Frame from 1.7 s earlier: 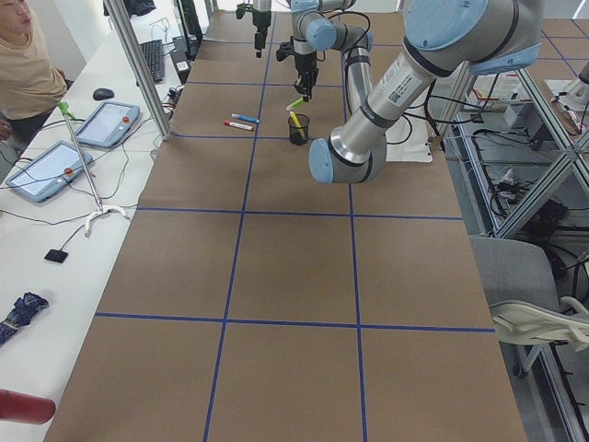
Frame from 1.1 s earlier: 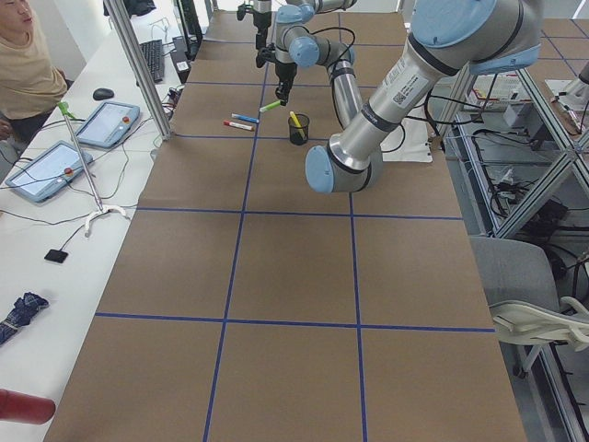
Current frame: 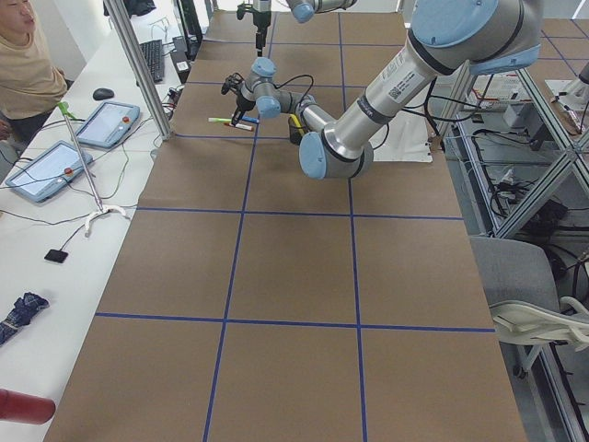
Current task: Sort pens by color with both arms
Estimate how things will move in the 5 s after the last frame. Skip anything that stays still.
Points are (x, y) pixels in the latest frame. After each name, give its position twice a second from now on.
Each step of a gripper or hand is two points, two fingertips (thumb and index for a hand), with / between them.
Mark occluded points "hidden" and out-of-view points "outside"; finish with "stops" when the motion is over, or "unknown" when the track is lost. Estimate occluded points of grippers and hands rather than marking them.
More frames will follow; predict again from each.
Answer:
green marker pen: (222, 120) (224, 125) (226, 130) (228, 134) (228, 134) (228, 134) (228, 134) (228, 134) hidden hidden hidden
hand on the left: (9, 126)/(10, 135) (10, 91)/(7, 100) (12, 56)/(4, 64) (13, 26)/(3, 33) (17, 30)/(10, 30) (21, 34)/(17, 27) outside outside outside outside outside
robot's left gripper: (234, 124)/(236, 122) (231, 130)/(233, 128) (232, 132)/(235, 129) (231, 132)/(240, 122) (236, 121)/(246, 109) (248, 128)/(257, 114) (254, 142)/(265, 127) (253, 162)/(267, 147) (248, 182)/(264, 166) (245, 192)/(262, 175) (245, 192)/(261, 175)
robot's right gripper: (260, 57)/(263, 48) (260, 57)/(263, 48) (260, 57)/(263, 48) (260, 57)/(263, 48) (259, 57)/(262, 48) (260, 58)/(263, 49) (263, 66)/(263, 56) (266, 78)/(271, 68) (273, 88)/(281, 78) (279, 102)/(287, 92) (281, 116)/(286, 107)

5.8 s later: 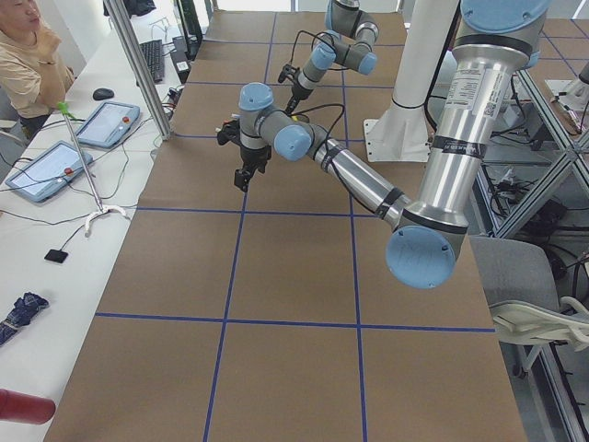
yellow marker pen: (298, 125) (298, 125) (298, 125) (300, 123) (302, 120) (300, 113) (294, 100) (289, 96) (284, 91) (278, 88) (269, 87)
hand on the left: outside outside (75, 49)/(90, 57) (59, 44)/(69, 48) (38, 37)/(39, 34) (27, 33)/(23, 26) (28, 32)/(25, 24) (36, 35)/(39, 28) (45, 37)/(53, 31) (48, 39)/(58, 33) (43, 40)/(53, 34)
robot's right gripper: (284, 118)/(288, 109) (287, 119)/(291, 112) (291, 117)/(293, 111) (292, 116)/(293, 113) (292, 114)/(293, 111) (291, 103)/(292, 101) (284, 90)/(285, 88) (276, 82)/(277, 80) (274, 80)/(275, 78) (269, 75)/(270, 73) (259, 76)/(260, 74)

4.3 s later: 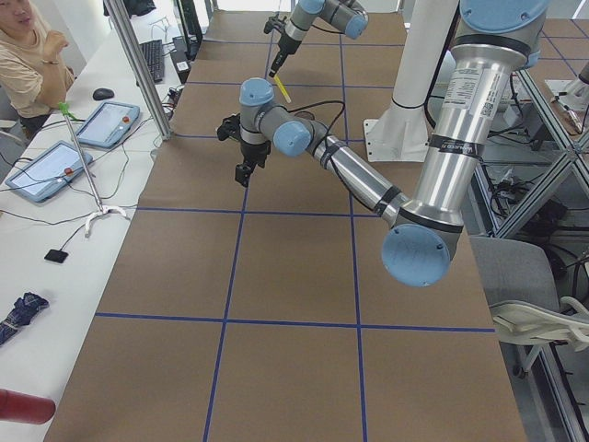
yellow marker pen: (282, 88) (273, 87) (261, 89) (246, 93) (231, 96) (223, 100) (223, 102) (220, 104) (215, 107) (210, 108) (209, 106)
robot's left gripper: (245, 186)/(260, 168) (243, 183)/(259, 166) (242, 179)/(257, 162) (242, 179)/(257, 161) (242, 179)/(257, 161) (242, 177)/(257, 159) (242, 172)/(256, 154) stops
robot's right gripper: (271, 77)/(272, 75) (264, 75)/(266, 73) (249, 78)/(251, 76) (230, 86)/(232, 84) (217, 89)/(220, 87) (215, 89)/(218, 87) (216, 91)/(218, 89) (212, 90)/(214, 88) (204, 88)/(206, 86) (205, 96)/(207, 93) (206, 96)/(208, 93)

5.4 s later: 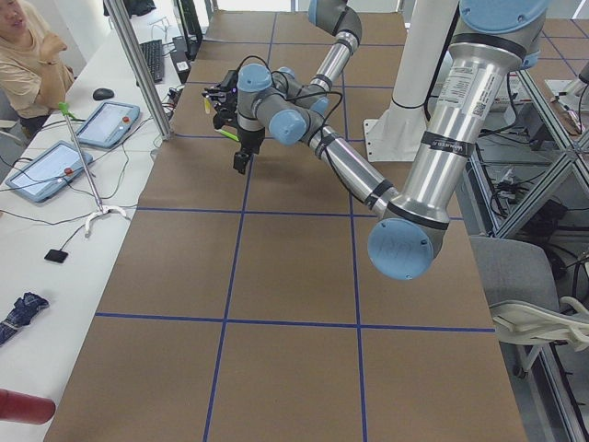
yellow marker pen: (207, 104) (212, 123) (220, 143) (225, 154) stops
hand on the left: (46, 39)/(56, 34) (46, 39)/(56, 35) (46, 40)/(57, 35) (47, 40)/(57, 35) outside outside outside (25, 32)/(22, 24) (22, 34)/(17, 29) (17, 36)/(9, 37) (19, 47)/(12, 52)
hand on the right: outside outside outside outside outside outside outside (41, 23)/(39, 12) (50, 36)/(49, 28) (65, 58)/(68, 56) (74, 71)/(80, 73)
robot's left gripper: (242, 173)/(255, 154) (242, 174)/(255, 155) (242, 174)/(256, 156) (242, 174)/(255, 155) (242, 173)/(255, 154) (237, 176)/(250, 157) (225, 190)/(241, 171) (208, 224)/(229, 203) (204, 279)/(224, 251) (220, 335)/(235, 300) (246, 334)/(253, 298)
robot's right gripper: (203, 95)/(205, 91) (202, 96)/(204, 92) (199, 101)/(207, 85) (199, 102)/(208, 84) (197, 98)/(207, 84) (206, 84)/(214, 74) (230, 51)/(232, 41) (249, 23)/(247, 12) (265, 2)/outside outside outside

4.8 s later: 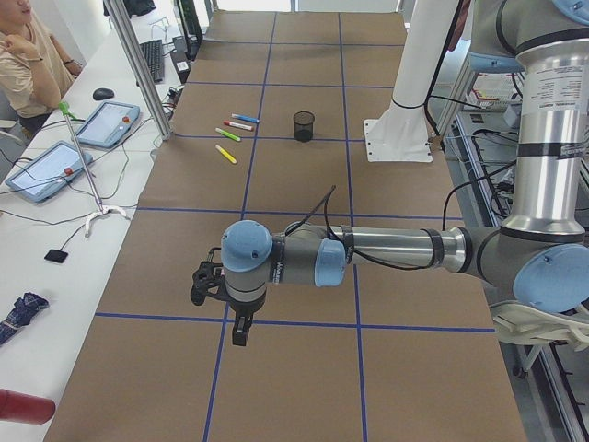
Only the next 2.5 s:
hand on the left: (13, 38)/(3, 42) (34, 68)/(32, 74) (55, 99)/(62, 105) (58, 99)/(63, 108) (61, 99)/(65, 110) (64, 99)/(66, 113)
hand on the right: (75, 73)/(80, 75) (73, 67)/(79, 70) (72, 61)/(77, 65) (79, 65)/(84, 70) (85, 68)/(90, 74) (92, 72)/(97, 78)

